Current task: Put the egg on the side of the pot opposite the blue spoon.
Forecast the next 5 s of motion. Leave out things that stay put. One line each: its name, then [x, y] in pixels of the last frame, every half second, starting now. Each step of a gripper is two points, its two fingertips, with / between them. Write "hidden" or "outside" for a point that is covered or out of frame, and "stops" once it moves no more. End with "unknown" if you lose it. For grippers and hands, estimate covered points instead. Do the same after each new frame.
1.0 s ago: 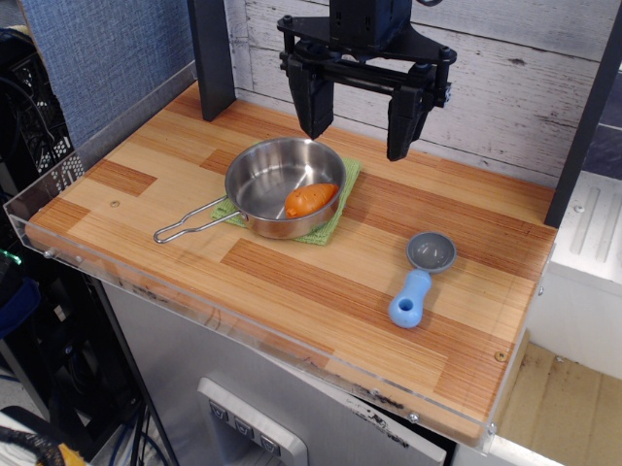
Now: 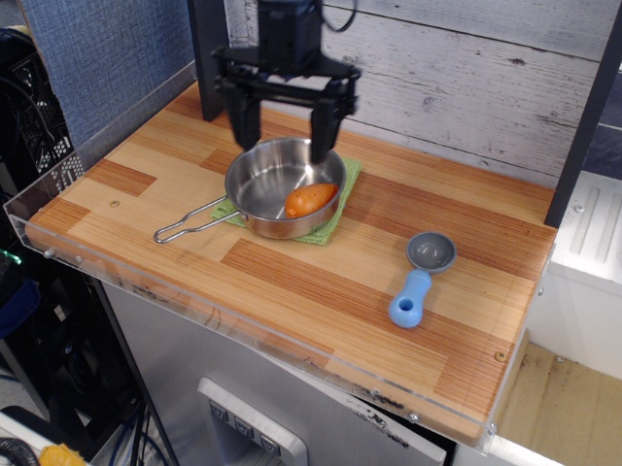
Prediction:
orange egg-shaped toy: [310, 200] [308, 202] [308, 203] [296, 199] [284, 196] hidden hidden hidden [291, 181] [234, 156] [178, 132]
black robot gripper: [247, 149]/[319, 163] [252, 183]/[319, 197] [258, 198]/[322, 212] [253, 203]/[313, 215] [251, 210]/[299, 217] [260, 213]/[286, 216] [258, 209]/[295, 213] [254, 204]/[309, 210] [263, 195]/[312, 203] [208, 170]/[258, 177] [152, 144]/[204, 151]

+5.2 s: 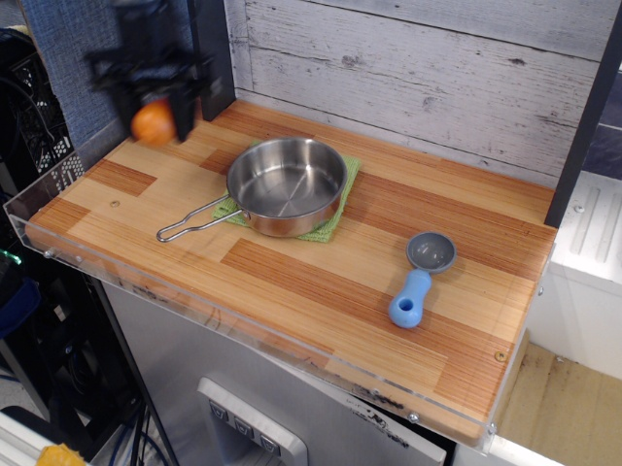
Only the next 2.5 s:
orange egg-shaped toy: [155, 122] [158, 142] [160, 162] [161, 169] stops
black robot gripper: [130, 134]/[183, 141] [131, 154]/[184, 161] [131, 174]/[184, 181] [114, 131]/[175, 136] [138, 84]/[203, 90] [196, 92]/[254, 104]

